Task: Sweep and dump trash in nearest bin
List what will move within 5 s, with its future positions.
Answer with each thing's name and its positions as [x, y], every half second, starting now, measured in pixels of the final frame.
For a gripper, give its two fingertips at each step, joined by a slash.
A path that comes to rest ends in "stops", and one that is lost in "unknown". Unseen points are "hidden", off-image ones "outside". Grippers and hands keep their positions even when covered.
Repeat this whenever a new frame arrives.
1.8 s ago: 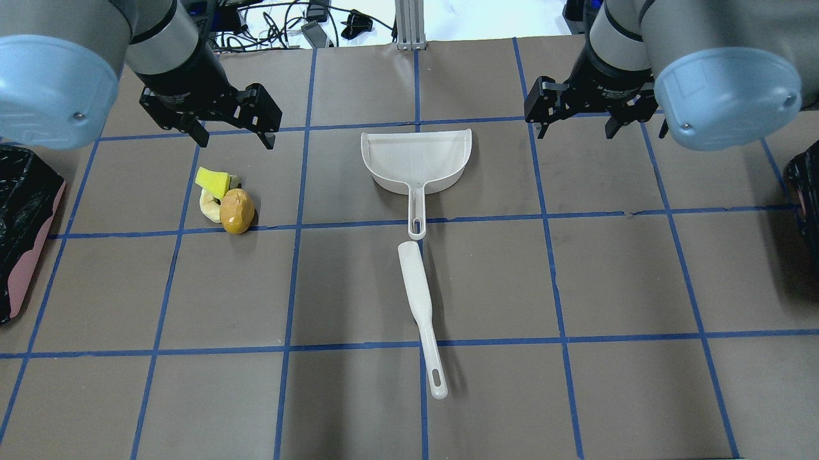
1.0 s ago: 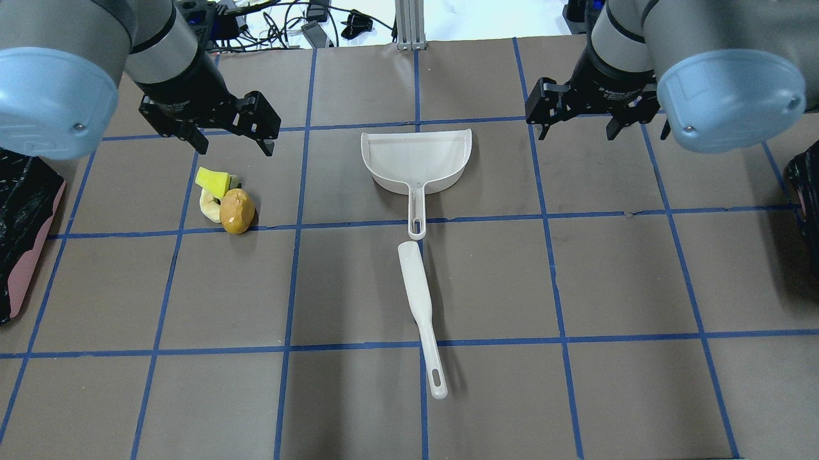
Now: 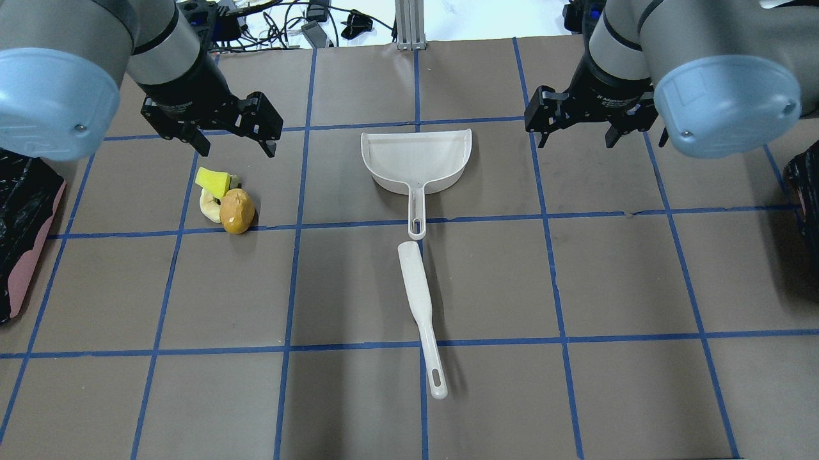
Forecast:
white dustpan: [416, 167] [416, 167] [416, 167] [416, 167] [416, 167] [416, 167] [418, 167] [423, 167] [427, 167] [422, 139] [348, 92]
robot's left gripper: [210, 151]/[271, 152] [210, 152]/[271, 153] [200, 144]/[260, 145] [204, 115]/[260, 115] [283, 111]/[336, 109] [358, 142]/[407, 142] [383, 179]/[430, 184] [391, 202]/[435, 208] [404, 212]/[426, 215] [403, 189]/[420, 192] [306, 122]/[323, 126]
robot's right gripper: [542, 142]/[605, 142] [541, 147]/[604, 148] [538, 172]/[600, 173] [503, 232]/[563, 234] [454, 277]/[513, 276] [424, 315]/[480, 314] [411, 337]/[461, 334] [411, 354]/[453, 351] [415, 367]/[442, 363] [421, 368]/[435, 366] [421, 363]/[436, 361]

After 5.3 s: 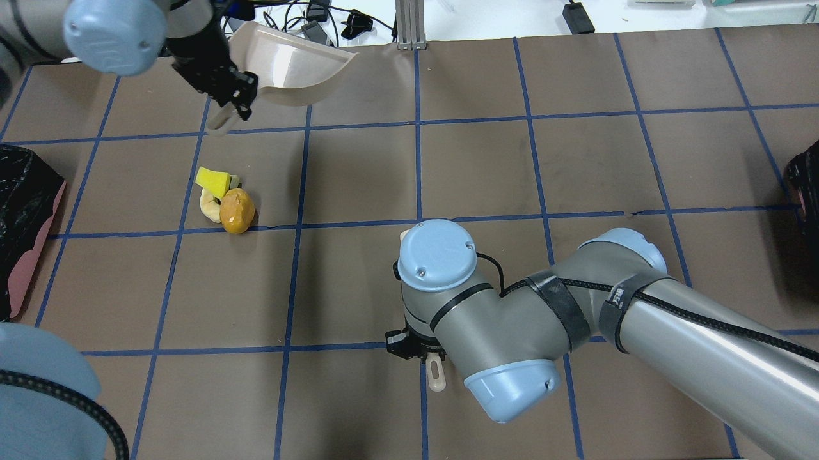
white dustpan: [284, 72] [192, 104] [126, 142] [125, 182] [136, 202] [142, 207] [147, 211] stops
white hand brush: [422, 307] [420, 287] [416, 263] [396, 228] [358, 205] [311, 207] [268, 208] [250, 209] [232, 214] [211, 219] [177, 222]
yellow sponge piece: [212, 181] [212, 181] [212, 181] [212, 181] [212, 181] [211, 181] [210, 181] hidden hidden [207, 168] [186, 166]
orange-brown potato-like lump: [237, 211] [237, 211] [237, 211] [237, 211] [233, 210] [225, 207] [218, 204] hidden hidden hidden hidden
robot's left gripper: [230, 111]/[246, 117] [98, 126]/[109, 136] [21, 157]/[23, 171] [33, 174]/[30, 189] [54, 186]/[48, 200] [71, 188]/[65, 202] stops
robot's right gripper: [424, 357]/[439, 355] [423, 339]/[438, 337] [420, 320]/[436, 318] [403, 283]/[419, 282] [361, 261]/[376, 261] [300, 266]/[314, 267] [251, 257]/[264, 260] [226, 254]/[239, 258] [206, 259]/[218, 262] [191, 260]/[204, 263] [154, 267]/[168, 271]

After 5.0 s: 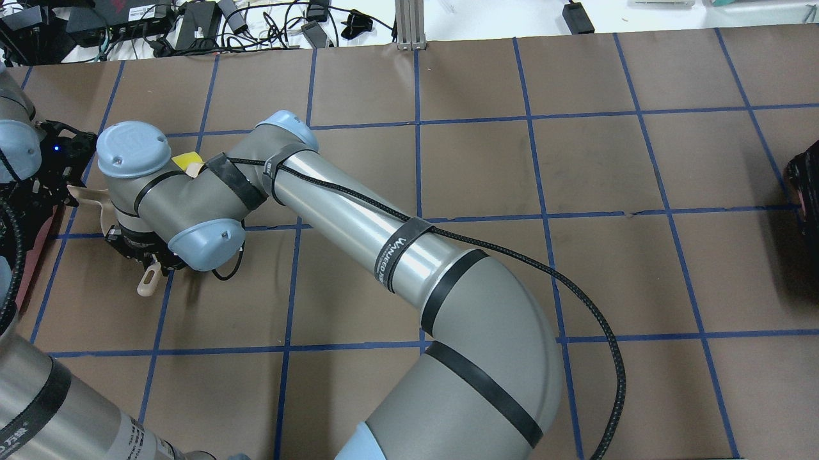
white dustpan: [147, 211] [151, 211] [150, 210] [149, 210] [145, 207] [134, 197] [90, 179] [28, 171] [1, 181] hidden hidden
white hand brush: [177, 222] [149, 236] [159, 239] [173, 241] [210, 234] [284, 227] [353, 252] [399, 276] [413, 294] [417, 306] [418, 309]
yellow sponge piece: [186, 166] [169, 172] [164, 172] [161, 172] [155, 171] [139, 163] [85, 148] [26, 141] hidden hidden hidden
orange-brown potato-like lump: hidden hidden hidden hidden hidden [132, 198] [79, 187] [23, 181] hidden hidden hidden
pale curved food scrap: hidden hidden hidden hidden hidden hidden [108, 156] [52, 144] hidden hidden hidden
robot's left gripper: [77, 191]/[70, 204] [77, 191]/[70, 204] [77, 191]/[70, 204] [77, 190]/[70, 203] [76, 185]/[69, 198] [64, 178]/[57, 192] [6, 167]/[1, 183] outside outside outside outside
robot's right gripper: [153, 267]/[168, 271] [127, 282]/[142, 285] [109, 286]/[125, 288] [141, 294]/[157, 296] [179, 288]/[195, 290] [265, 282]/[281, 283] [349, 309]/[365, 309] [402, 328]/[418, 328] [415, 342]/[430, 341] [419, 352]/[434, 352] [418, 355]/[433, 355]

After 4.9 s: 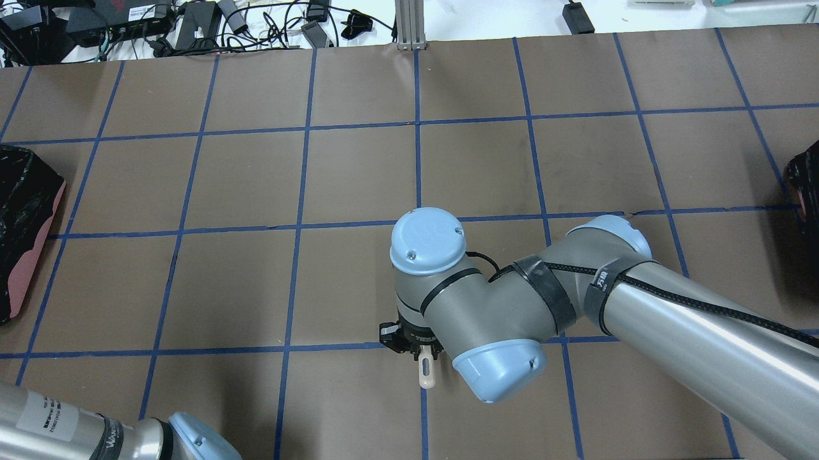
white dustpan: hidden hidden hidden hidden [4, 145] [31, 69] [94, 60] [174, 63] [266, 80] [347, 119] [394, 144]
robot's left gripper: outside outside outside outside outside outside [2, 105]/[14, 118] [96, 108]/[110, 118] [213, 125]/[230, 131] [305, 170]/[322, 172] [365, 195]/[383, 197]
robot's right gripper: [418, 355]/[433, 355] [418, 355]/[433, 355] [409, 354]/[443, 353] [398, 350]/[451, 348] [394, 346]/[447, 345] [379, 324]/[435, 324] [374, 280]/[432, 279] [453, 212]/[520, 206] [533, 155]/[608, 147] [598, 124]/[671, 122] [595, 122]/[665, 121]

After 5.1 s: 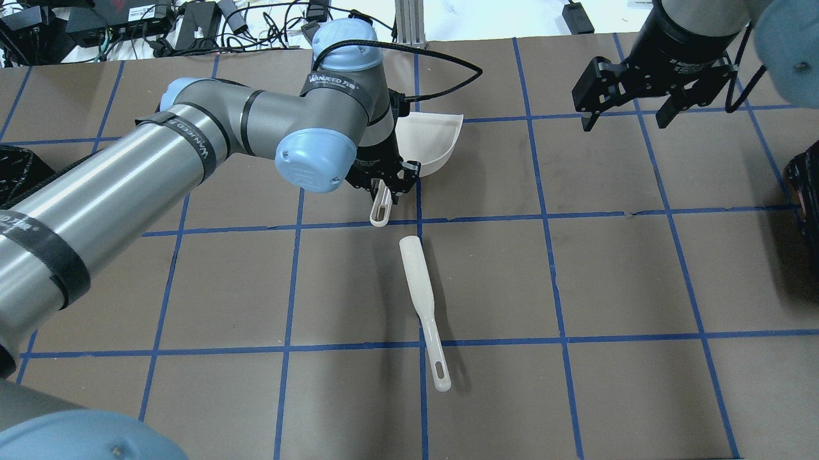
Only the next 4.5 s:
white dustpan: [406, 149] [418, 153] [420, 157] [424, 160] stops
robot's left gripper: [375, 199]/[393, 200] [397, 204]/[414, 205] [403, 208]/[420, 209] [411, 212]/[427, 213] [409, 210]/[434, 210] [383, 178]/[432, 176] [338, 129]/[389, 115] [226, 118]/[280, 106] [156, 136]/[218, 129] [168, 147]/[228, 145]
robot's right gripper: [588, 125]/[657, 123] [579, 131]/[646, 128] stops

